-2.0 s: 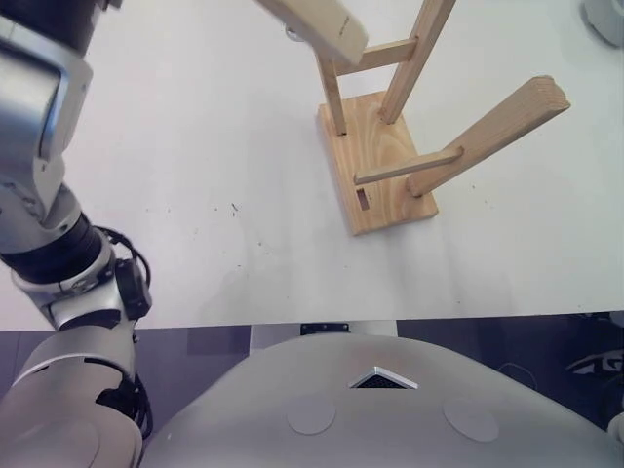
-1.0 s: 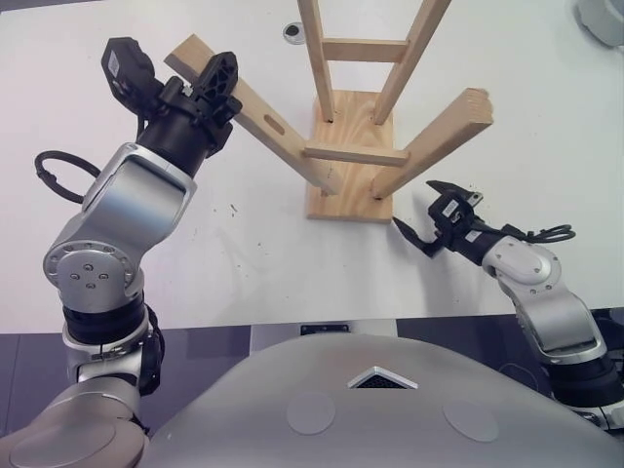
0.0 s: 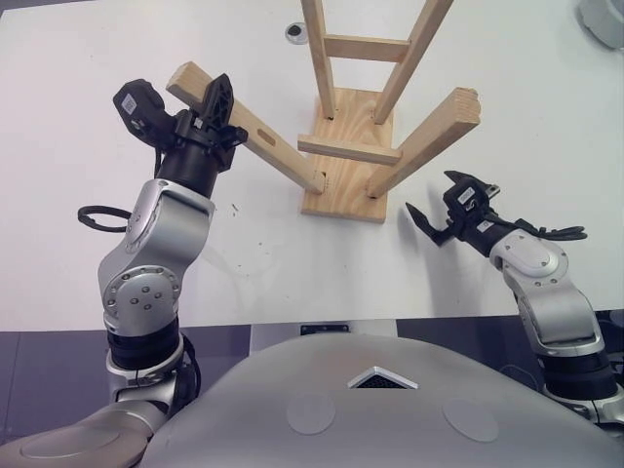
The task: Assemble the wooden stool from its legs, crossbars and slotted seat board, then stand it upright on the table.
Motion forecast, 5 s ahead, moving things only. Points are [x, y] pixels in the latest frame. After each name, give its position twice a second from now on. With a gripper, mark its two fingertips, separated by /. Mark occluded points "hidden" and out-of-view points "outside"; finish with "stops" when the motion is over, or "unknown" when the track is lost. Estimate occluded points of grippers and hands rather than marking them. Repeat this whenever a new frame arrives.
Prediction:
wooden stool assembly: [365, 119] [363, 119] [358, 118] [356, 117] [339, 105] [330, 96] [333, 93] [331, 91] [320, 91] stops
slotted wooden stool leg: [249, 129] [258, 122] [270, 121] [273, 117] [262, 111] [259, 105] [268, 98] [268, 95] [254, 95] stops
left gripper: [207, 83]/[225, 73] [225, 75]/[247, 64] [247, 75]/[272, 67] [253, 71]/[279, 63] [234, 66]/[258, 56] [228, 59]/[251, 49] [241, 51]/[266, 43] [244, 49]/[277, 42] [231, 56]/[282, 48] outside outside
right gripper: [406, 202]/[444, 172] [406, 201]/[445, 171] [402, 197]/[441, 167] [496, 109]/[565, 84] [410, 41]/[459, 31] [347, 25]/[379, 9] [319, 89]/[339, 31] [314, 99]/[335, 35] [344, 28]/[385, 10] outside outside

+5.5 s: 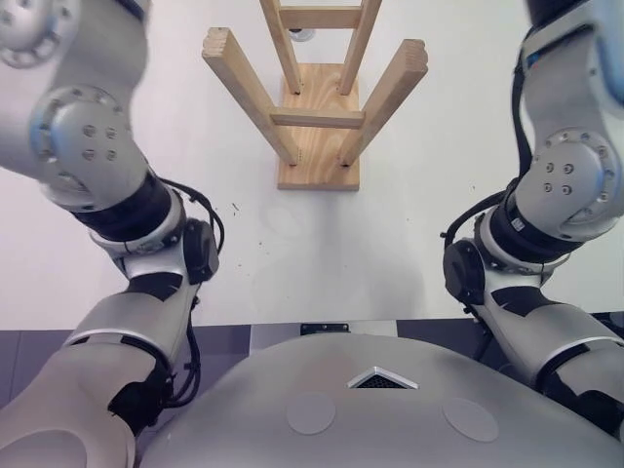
wooden stool assembly: [319, 91] [318, 91] [315, 89] [313, 88] [318, 94] [330, 117] [331, 117] [331, 114] [329, 109] [328, 109] [320, 109]
slotted wooden stool leg: [252, 97] [252, 97] [246, 93] [244, 91] [244, 92] [237, 98] [239, 98] [239, 93] [237, 85] [237, 85] [227, 82]
left gripper: outside [301, 28]/[327, 27] [293, 38]/[319, 37] outside [221, 119]/[248, 130] [258, 135]/[275, 158] [255, 162]/[271, 181] [252, 174]/[266, 191] [247, 166]/[261, 183] [245, 166]/[258, 184] [244, 168]/[256, 186]
right gripper: outside outside outside outside [360, 171]/[388, 138] [343, 225]/[353, 183] [396, 149]/[421, 126] [415, 117]/[449, 96] [402, 137]/[435, 103] [434, 121]/[474, 91] [393, 122]/[427, 88]

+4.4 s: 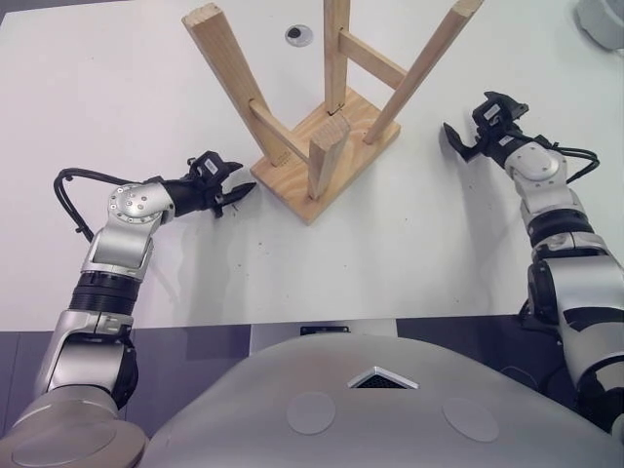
wooden stool assembly: [329, 109] [327, 109] [299, 113] [297, 139] [312, 144] [341, 156] [355, 163] [353, 161] [344, 144] stops
slotted wooden stool leg: [237, 85] [235, 85] [207, 74] [218, 74] [233, 82] [261, 94] [275, 99] [272, 99] [264, 87] [286, 85] [286, 94]
left gripper: [244, 165]/[256, 182] [250, 171]/[262, 189] [222, 155]/[237, 173] [213, 141]/[229, 160] [225, 168]/[238, 190] [240, 179]/[252, 201] [254, 194]/[265, 216] [258, 206]/[268, 228] [252, 200]/[261, 219] [253, 192]/[257, 211] [250, 199]/[253, 220]
right gripper: [444, 122]/[485, 93] [396, 116]/[433, 84] [381, 151]/[405, 112] [375, 189]/[389, 150] [386, 194]/[394, 156] [411, 209]/[418, 175] [423, 221]/[430, 188] [422, 223]/[430, 190] [422, 217]/[431, 190] [426, 227]/[429, 197] [428, 236]/[427, 205]

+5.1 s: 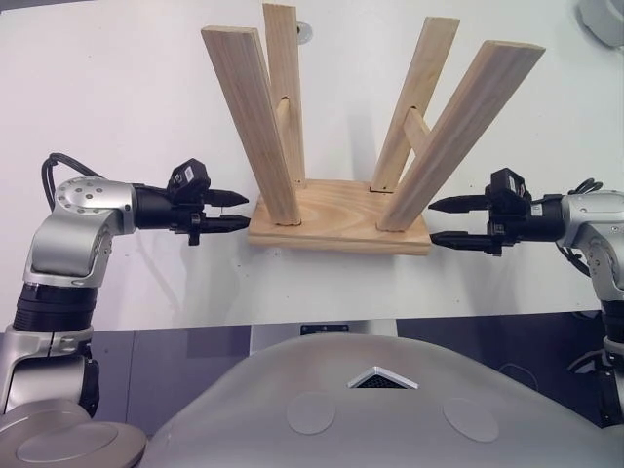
wooden stool assembly: [349, 146] [347, 148] [346, 144] [348, 149] [354, 156] [363, 156] [374, 152] [379, 150] [380, 151] [384, 126] [390, 95]
slotted wooden stool leg: [286, 96] [288, 107] [288, 115] [293, 135] [301, 152] [307, 152] [317, 148] [322, 146] [322, 147] hidden hidden
left gripper: [250, 201]/[252, 221] [246, 198]/[245, 219] [244, 196]/[241, 217] [244, 192]/[244, 214] [250, 190]/[254, 213] [264, 193]/[268, 220] [266, 187]/[270, 213] [278, 181]/[282, 207] [285, 186]/[291, 209] [279, 156]/[287, 178] [271, 115]/[279, 139]
right gripper: [429, 238]/[427, 207] [436, 234]/[432, 203] [442, 225]/[437, 194] [446, 223]/[441, 191] [440, 228]/[441, 194] [421, 232]/[437, 197] [424, 228]/[444, 197] [427, 225]/[448, 195] [428, 228]/[451, 196] [448, 195]/[473, 165] [472, 154]/[500, 125]

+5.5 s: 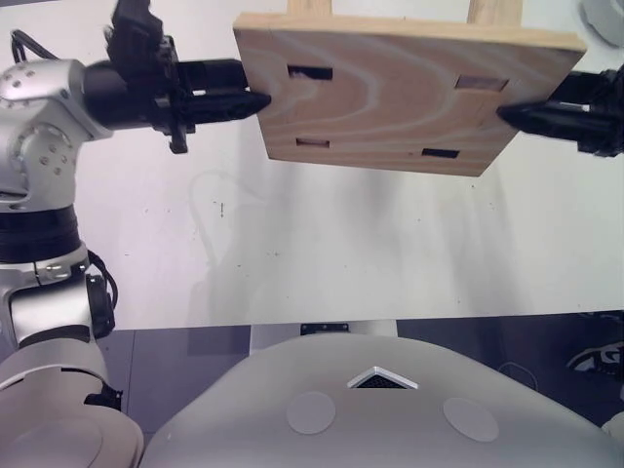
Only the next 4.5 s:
wooden stool assembly: [395, 63] [413, 27] [411, 17] [424, 9] [443, 28] [449, 45] [451, 54] [452, 63] [453, 68] [453, 68]
slotted wooden stool leg: hidden hidden [309, 61] [318, 18] [343, 49] [350, 60] [354, 60] [358, 60] stops
left gripper: [263, 74]/[272, 99] [258, 0]/[263, 3] outside outside outside outside outside outside outside outside
right gripper: [496, 112]/[527, 86] [565, 0]/[585, 29] outside outside outside [568, 8]/[587, 8] [579, 28]/[601, 27] [591, 48]/[615, 47] [598, 60]/[622, 58] outside

